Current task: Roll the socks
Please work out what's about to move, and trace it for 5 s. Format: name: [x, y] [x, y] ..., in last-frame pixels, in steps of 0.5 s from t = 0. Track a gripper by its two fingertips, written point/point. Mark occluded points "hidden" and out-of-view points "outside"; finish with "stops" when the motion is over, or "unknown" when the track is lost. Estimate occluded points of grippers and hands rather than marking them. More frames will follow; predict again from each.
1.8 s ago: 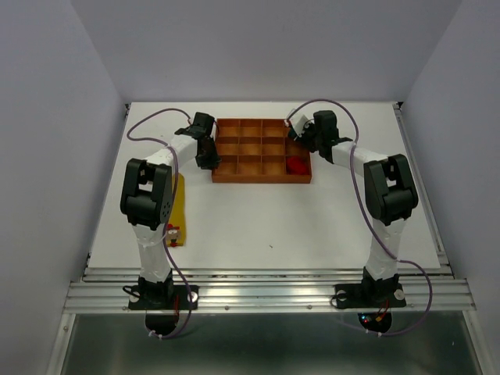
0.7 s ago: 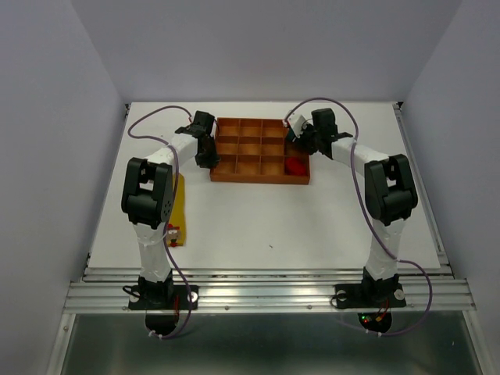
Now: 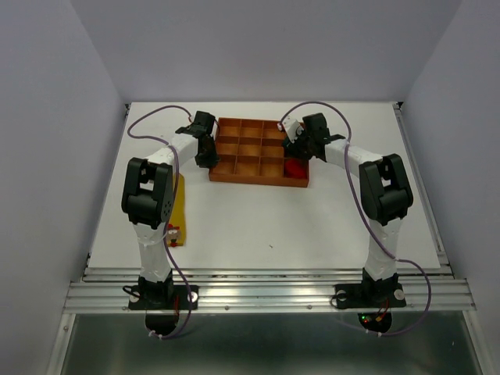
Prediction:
orange compartment tray: [260, 152] [261, 153] [262, 155] [263, 157] [263, 156] [263, 153] [263, 147] [263, 145] [263, 144] stops
rolled teal sock: [292, 148] [293, 149] [295, 153] [298, 157] [298, 157] hidden hidden [297, 141] [297, 139] stops
rolled red sock: [295, 169] [295, 170] [295, 173] [295, 177] [296, 175] [297, 170] [298, 162] [298, 158] [298, 157] stops
robot's right gripper: [297, 157]/[300, 153] [300, 156]/[303, 152] [298, 164]/[304, 154] [295, 166]/[303, 154] [294, 165]/[303, 152] [290, 161]/[300, 149] [290, 154]/[302, 141] [288, 142]/[301, 129] [286, 137]/[297, 125] [287, 140]/[296, 130] [291, 136]/[295, 132]

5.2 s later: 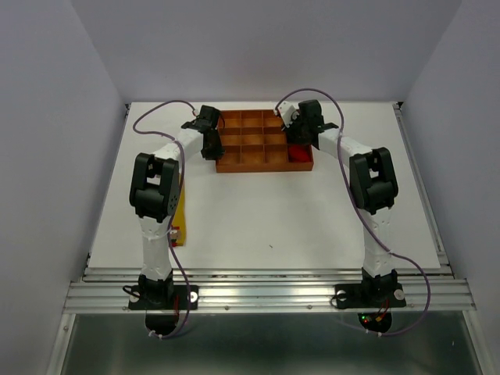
robot's right gripper: [293, 136]/[295, 134] [296, 138]/[298, 136] [296, 136]/[297, 134] [297, 135]/[298, 133] [298, 135]/[299, 132] [297, 135]/[301, 126] [296, 136]/[302, 126] [295, 139]/[303, 128] [293, 137]/[302, 126] [296, 123]/[298, 121] [294, 128]/[295, 126]

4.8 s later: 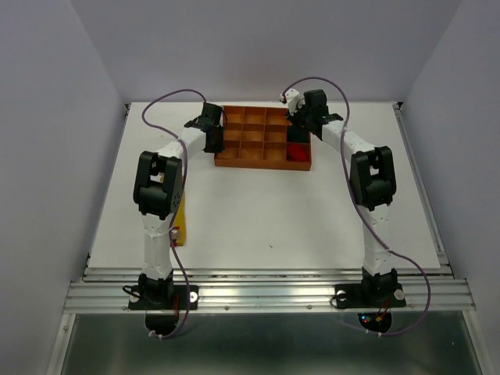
yellow sock: [173, 209] [173, 209] [173, 209] [173, 209] [173, 209] [173, 209] [173, 209] [174, 210] [218, 209] [248, 208] [267, 208]
robot's left gripper: [216, 152]/[217, 152] [216, 151]/[217, 151] [216, 150]/[217, 150] [215, 149]/[218, 149] [199, 117]/[223, 114] [171, 169]/[194, 155] [167, 211]/[185, 194] [172, 219]/[189, 202] [213, 214]/[231, 199] [265, 217]/[287, 208] [245, 199]/[269, 191]
robot's right gripper: [294, 127]/[296, 125] [293, 130]/[294, 128] [295, 126]/[300, 123] [297, 96]/[320, 87] [322, 96]/[350, 99] [333, 141]/[357, 147] [326, 167]/[348, 173] [323, 174]/[345, 179] [321, 175]/[343, 180] [319, 177]/[341, 182] [311, 183]/[331, 183]

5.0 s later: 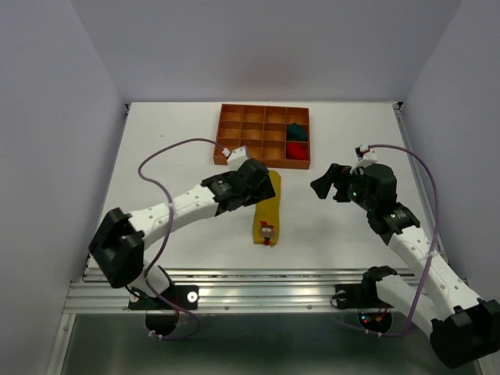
robot's left gripper: [245, 198]/[269, 190] [193, 207]/[214, 194] [198, 214]/[220, 204] [201, 216]/[223, 206] [202, 216]/[224, 207] [206, 219]/[228, 210] [214, 234]/[235, 226] [226, 232]/[244, 226] [234, 232]/[247, 229] [241, 230]/[250, 228] [249, 228]/[249, 228]
robot's right gripper: [310, 183]/[331, 183] [266, 216]/[285, 197] [272, 246]/[284, 224] [268, 245]/[276, 230] [269, 243]/[272, 236] [262, 246]/[263, 245] [259, 243]/[260, 242] [255, 239]/[256, 239] [257, 237]/[258, 237] stops

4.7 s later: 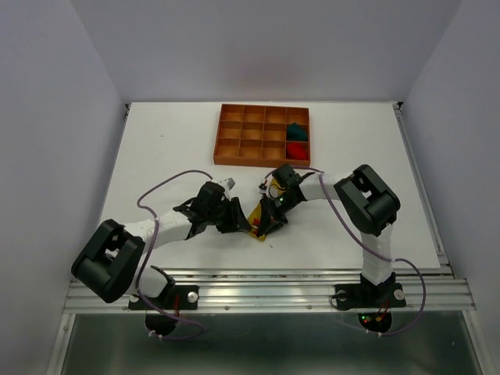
yellow sock: [269, 207] [270, 202] [271, 198] [272, 198] [272, 198] [273, 198] [273, 198] [271, 203] [271, 211] stops
robot's left gripper: [244, 228]/[251, 227] [250, 225]/[250, 225] [255, 219]/[255, 219] [256, 218]/[256, 218] [256, 219]/[256, 219] [256, 219]/[256, 219] [256, 219]/[256, 219] [239, 226]/[253, 221] [233, 230]/[247, 224] [239, 231]/[252, 226] [243, 233]/[254, 229]
robot's right gripper: [257, 236]/[258, 236] [258, 234]/[258, 234] [260, 217]/[267, 216] [259, 228]/[265, 224] [258, 230]/[263, 225] [259, 227]/[265, 223] [265, 222]/[267, 221] [259, 230]/[259, 230] [260, 239]/[260, 239] stops

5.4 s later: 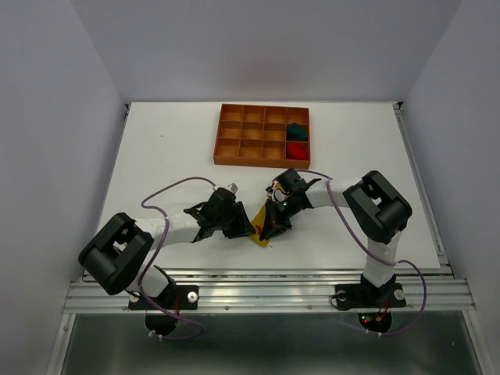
yellow sock: [272, 213] [272, 213] [272, 213] [270, 215] [270, 216] [269, 216] [269, 216] [268, 219] [273, 222] [276, 226] [276, 227]
robot's left gripper: [249, 233]/[255, 231] [252, 230]/[252, 230] [249, 231]/[249, 231] [246, 235]/[246, 235] [246, 236]/[246, 236] [246, 237]/[246, 237] [244, 235]/[247, 235] [227, 217]/[240, 211] [219, 225]/[232, 218] [226, 228]/[239, 222] [237, 235]/[249, 230]
robot's right gripper: [261, 239]/[262, 239] [260, 236]/[264, 237] [258, 227]/[266, 221] [251, 248]/[256, 238] [249, 250]/[253, 240] [252, 246]/[253, 241] [252, 242]/[252, 242] [250, 242]/[250, 242] [256, 242]/[256, 242] [252, 238]/[252, 238] [255, 243]/[255, 243]

